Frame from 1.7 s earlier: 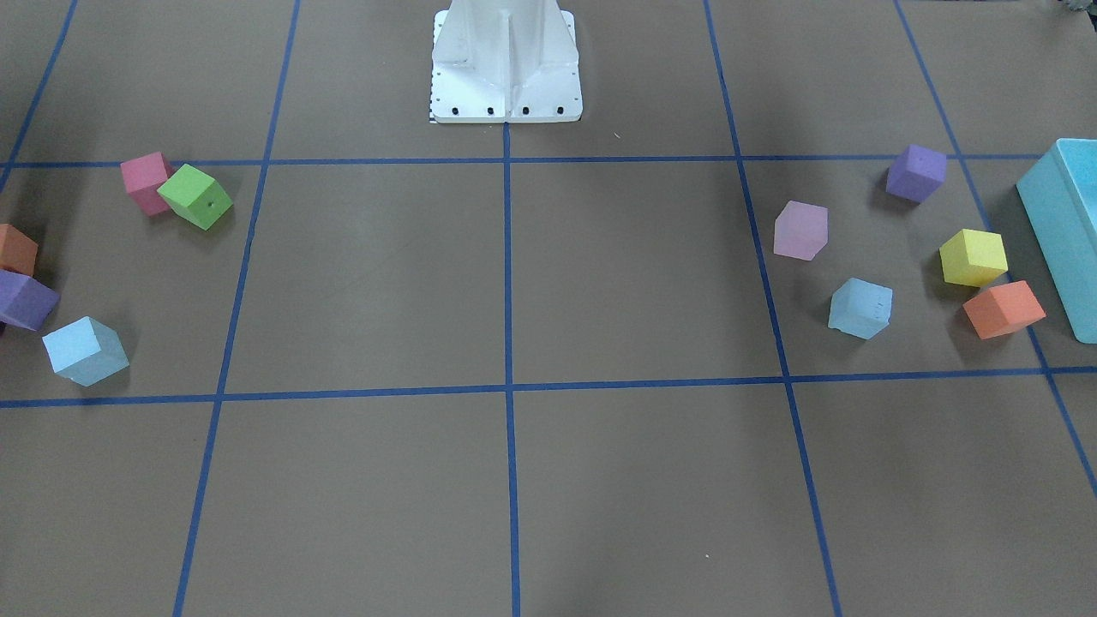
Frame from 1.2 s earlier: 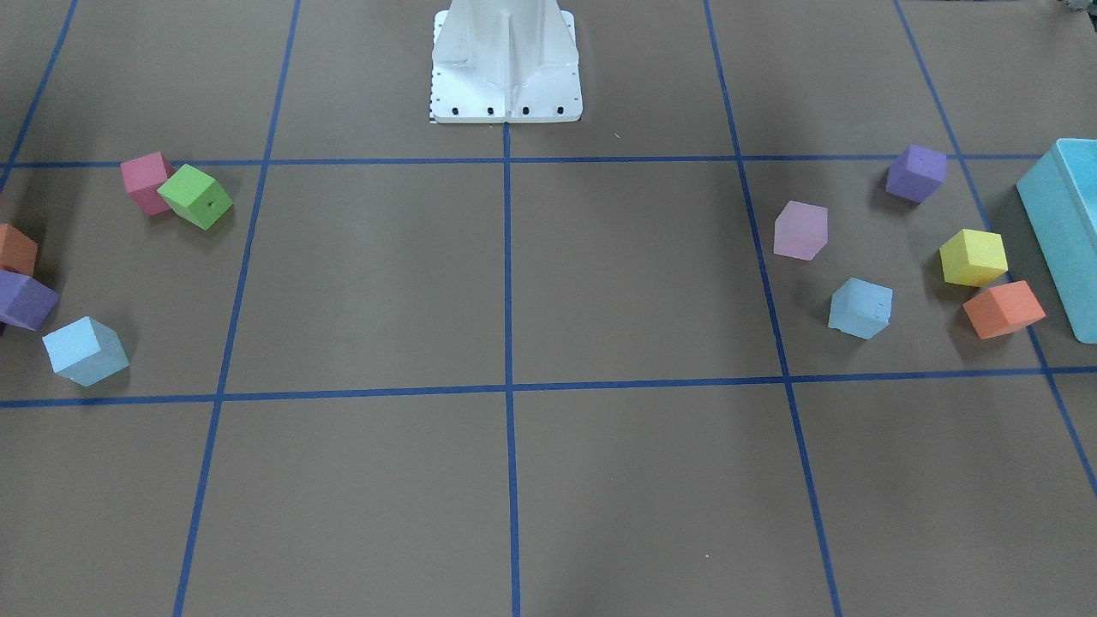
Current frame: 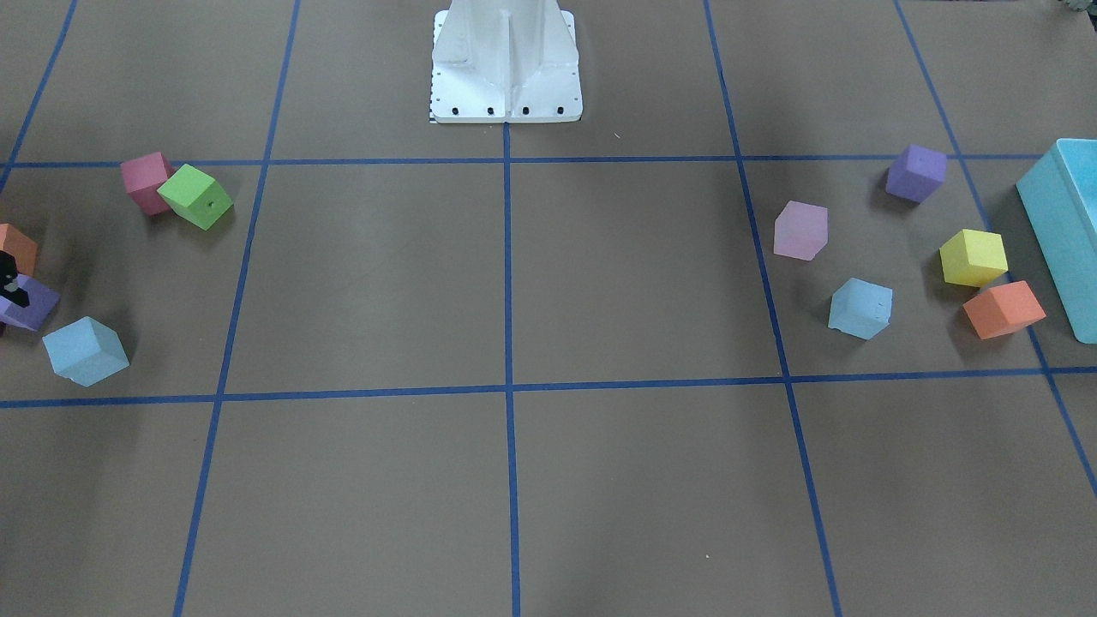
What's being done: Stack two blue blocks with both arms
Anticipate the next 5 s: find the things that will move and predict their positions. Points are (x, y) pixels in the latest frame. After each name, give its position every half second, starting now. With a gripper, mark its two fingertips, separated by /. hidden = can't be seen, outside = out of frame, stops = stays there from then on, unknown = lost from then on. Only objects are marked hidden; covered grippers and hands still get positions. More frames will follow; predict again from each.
light blue block: (86, 351) (86, 351) (86, 351) (86, 351) (91, 353) (183, 340) (312, 321) (441, 303) (484, 290) (499, 278) (510, 271)
robot's right gripper: (47, 314)/outside (73, 331)/(5, 365) (94, 331)/(28, 364) (114, 332)/(50, 364) (112, 339)/(70, 360) (144, 359)/(105, 379) (294, 360)/(256, 374) (459, 316)/(422, 319) (525, 270)/(490, 270) (524, 270)/(490, 270) (533, 273)/(493, 274)

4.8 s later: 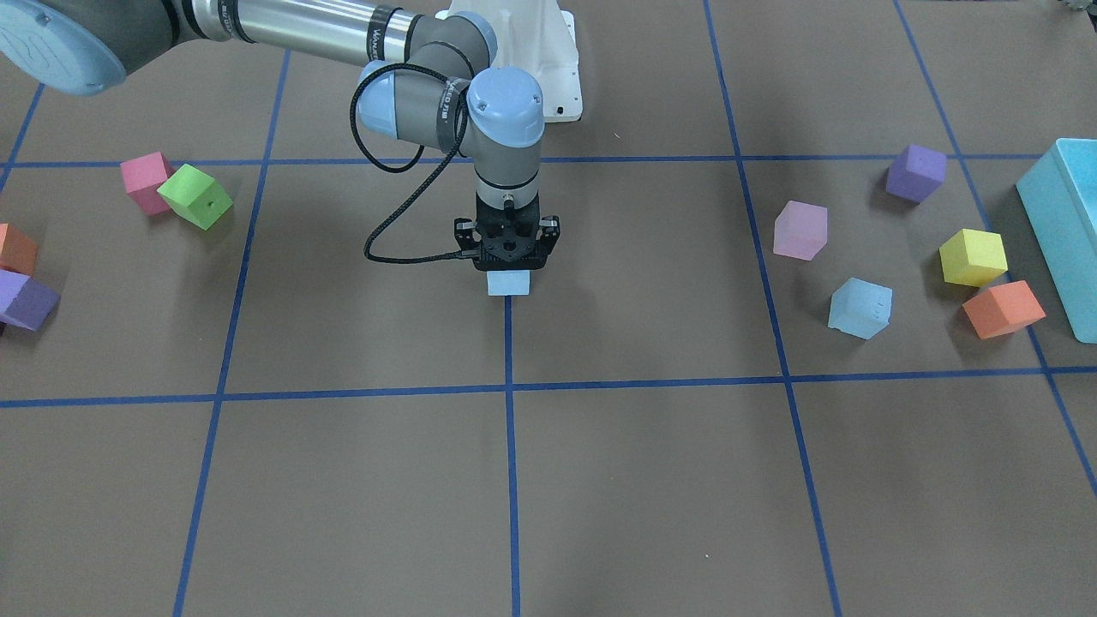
robot's left gripper: outside outside outside outside outside (1079, 267)/(1008, 236) (991, 271)/(930, 237) (922, 285)/(863, 261) (909, 298)/(850, 279) (895, 314)/(838, 295) (884, 320)/(829, 300)
robot's right gripper: (527, 270)/(491, 271) (543, 274)/(494, 277) (553, 259)/(487, 266) (425, 275)/(350, 288) (177, 321)/(87, 340) outside outside outside stops

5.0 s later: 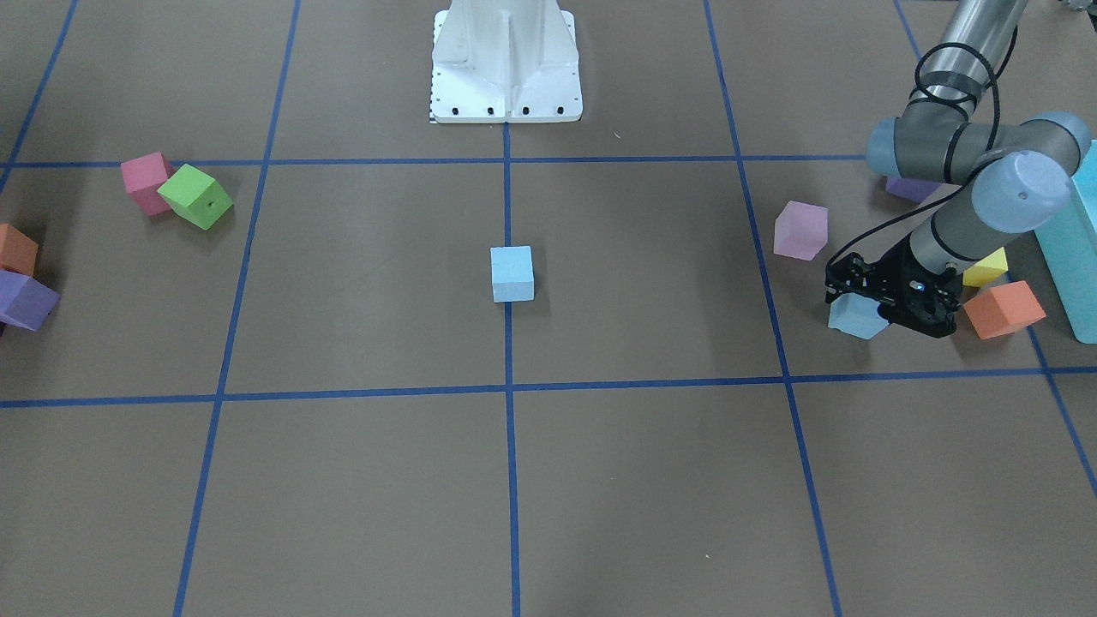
light blue block: (860, 308) (837, 315) (800, 317) (671, 292) (601, 275) (548, 260) (514, 250) stops
robot's left gripper: (885, 320)/(830, 300) (863, 319)/(825, 303) (819, 330)/(784, 316) (694, 305)/(656, 296) (569, 254)/(530, 252) (541, 257)/(502, 257) (534, 251)/(495, 251) (532, 254)/(493, 253) (531, 256)/(493, 255) (535, 261)/(489, 259) (543, 253)/(481, 249)

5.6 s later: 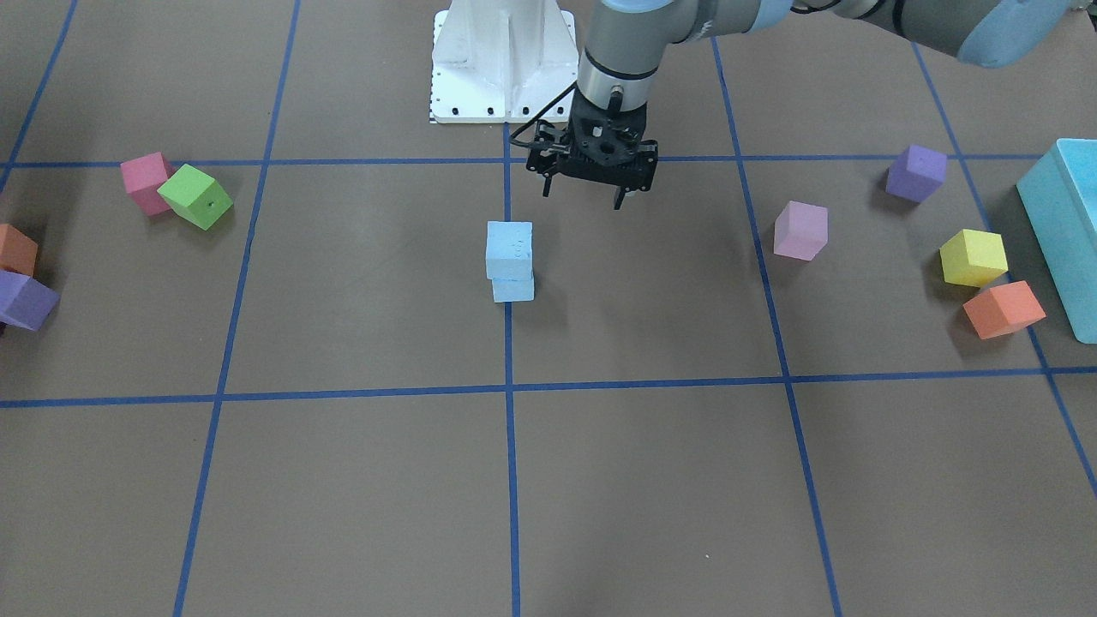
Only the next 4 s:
robot's left gripper: (611, 207)/(546, 196) (775, 226)/(708, 206) (1025, 234)/(953, 206) outside outside outside outside stops

